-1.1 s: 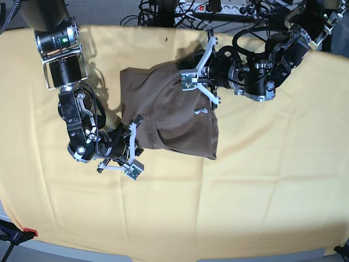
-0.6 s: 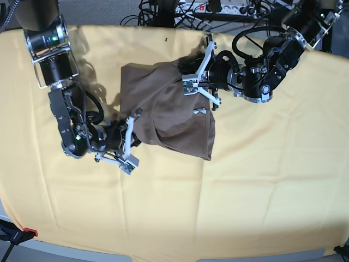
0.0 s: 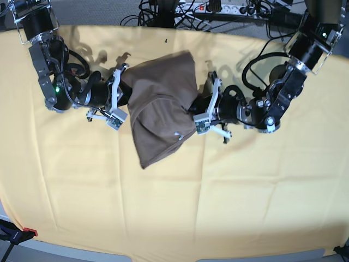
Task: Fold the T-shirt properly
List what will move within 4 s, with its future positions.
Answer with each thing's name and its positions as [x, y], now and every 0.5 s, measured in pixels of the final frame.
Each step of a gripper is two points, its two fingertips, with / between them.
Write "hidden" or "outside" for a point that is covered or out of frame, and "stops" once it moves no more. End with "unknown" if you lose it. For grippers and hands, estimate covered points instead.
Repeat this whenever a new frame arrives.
brown T-shirt: [161, 105] [158, 113] stops
robot's left gripper: [191, 104]/[191, 104] [180, 134]/[180, 133] [206, 135]/[206, 134] [248, 99]/[248, 99] [281, 51]/[281, 51] outside outside outside outside
robot's right gripper: [140, 89]/[140, 90] [130, 93]/[130, 94] [102, 111]/[102, 111] [59, 69]/[58, 70] [41, 15]/[40, 15] outside outside outside outside

